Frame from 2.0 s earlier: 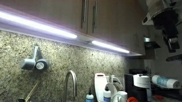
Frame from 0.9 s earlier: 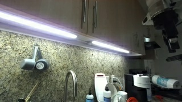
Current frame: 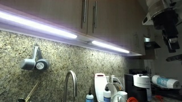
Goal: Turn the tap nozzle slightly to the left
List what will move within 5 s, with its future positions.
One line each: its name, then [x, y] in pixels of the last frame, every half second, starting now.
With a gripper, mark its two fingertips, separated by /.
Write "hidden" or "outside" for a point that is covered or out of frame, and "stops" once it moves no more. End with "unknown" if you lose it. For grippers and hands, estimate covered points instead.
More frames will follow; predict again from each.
gripper: [173, 53]/[175, 49] [173, 53]/[175, 49] [174, 57]/[176, 55] [165, 72]/[164, 74] [151, 81]/[149, 86] [141, 77]/[136, 82] [140, 77]/[135, 81] [140, 78]/[134, 82] [133, 82]/[127, 86] [122, 79]/[116, 83] [116, 85]/[108, 90]

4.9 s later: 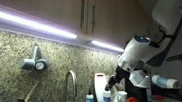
gripper: [117, 83]/[110, 87] [113, 88]/[105, 93] [113, 89]/[105, 94] [111, 88]/[103, 93] [103, 88]/[94, 92] [97, 91]/[88, 95] [91, 89]/[81, 93] [88, 88]/[78, 92] [85, 87]/[75, 93] [82, 89]/[71, 96] [82, 89]/[71, 96]

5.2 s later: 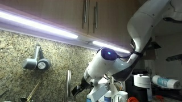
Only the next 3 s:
gripper: [85, 89]/[74, 95] [99, 85]/[90, 90] [106, 90]/[98, 96] [116, 96]/outside [123, 90]/[120, 101] [128, 78]/[126, 89] [130, 65]/[127, 72]

